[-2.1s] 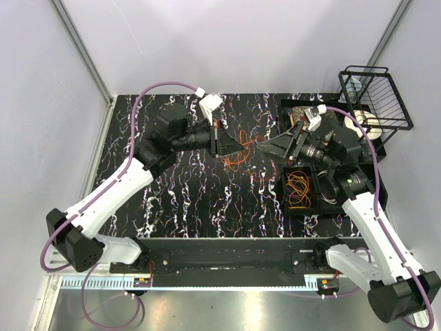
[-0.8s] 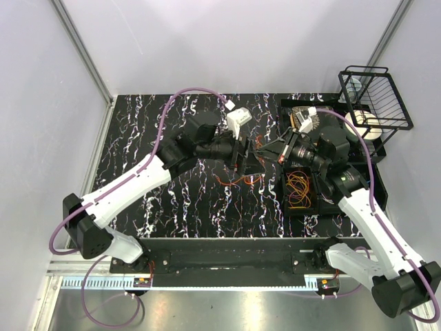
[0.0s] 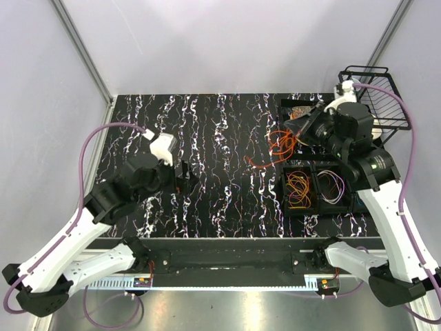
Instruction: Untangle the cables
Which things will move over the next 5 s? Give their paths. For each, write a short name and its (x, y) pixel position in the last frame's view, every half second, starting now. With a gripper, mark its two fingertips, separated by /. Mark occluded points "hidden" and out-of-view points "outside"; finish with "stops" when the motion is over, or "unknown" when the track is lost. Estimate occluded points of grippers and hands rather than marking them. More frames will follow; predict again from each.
red-orange cable: (279, 147) (333, 150) (386, 164) (393, 165) (382, 159) (375, 151) (366, 157) (357, 167) (357, 173) (357, 180) (352, 181)
left gripper: (189, 168)/(198, 181) (181, 178)/(186, 196) (178, 179)/(184, 197) (179, 179)/(184, 197) (180, 178)/(185, 197) stops
right gripper: (284, 123)/(285, 125) (332, 137)/(332, 139) (375, 152)/(376, 154) (379, 153)/(381, 155) (368, 147)/(369, 149) (369, 139)/(370, 141) (365, 143)/(365, 145) (356, 152)/(357, 154) (355, 157)/(356, 159) (354, 164)/(355, 166) (351, 165)/(352, 168)

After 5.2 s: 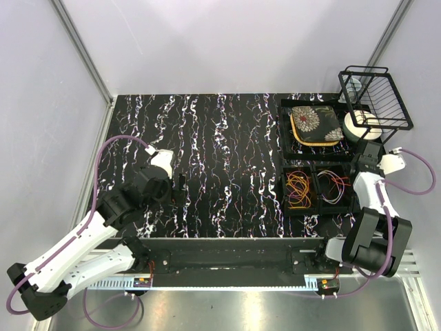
red-orange cable: (350, 181) (350, 186) (352, 188) (353, 188) (354, 189) (354, 187) (354, 183) (354, 178) (357, 175) (363, 173) (364, 175)
right gripper: (350, 166)/(351, 169) (343, 159)/(349, 172) (344, 148)/(351, 163) (343, 159)/(350, 173) (342, 169)/(349, 183) (345, 176)/(350, 186) (349, 182)/(350, 185) (351, 179)/(353, 181) (356, 174)/(357, 177) (363, 167)/(364, 170) (366, 166)/(368, 169)

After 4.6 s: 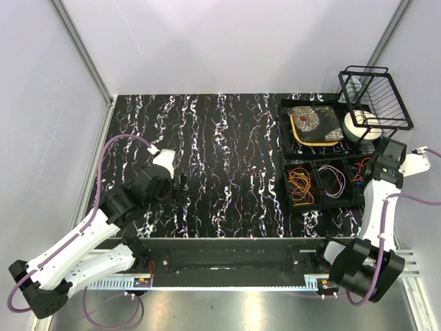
left gripper: (183, 177)/(187, 197) (183, 177)/(187, 197) (183, 177)/(187, 197) (182, 177)/(187, 197) (182, 177)/(186, 197) (182, 177)/(186, 197) (182, 177)/(186, 197) (182, 177)/(186, 197) (182, 177)/(186, 197) (181, 176)/(186, 196) (147, 166)/(179, 173)
right gripper: (365, 167)/(366, 170) (367, 166)/(369, 169) (365, 167)/(367, 171) (363, 166)/(367, 173) (358, 163)/(365, 178) (350, 168)/(360, 187) (353, 173)/(361, 188) (355, 171)/(362, 186) (343, 156)/(352, 172) (310, 144)/(324, 161) (296, 152)/(312, 168)

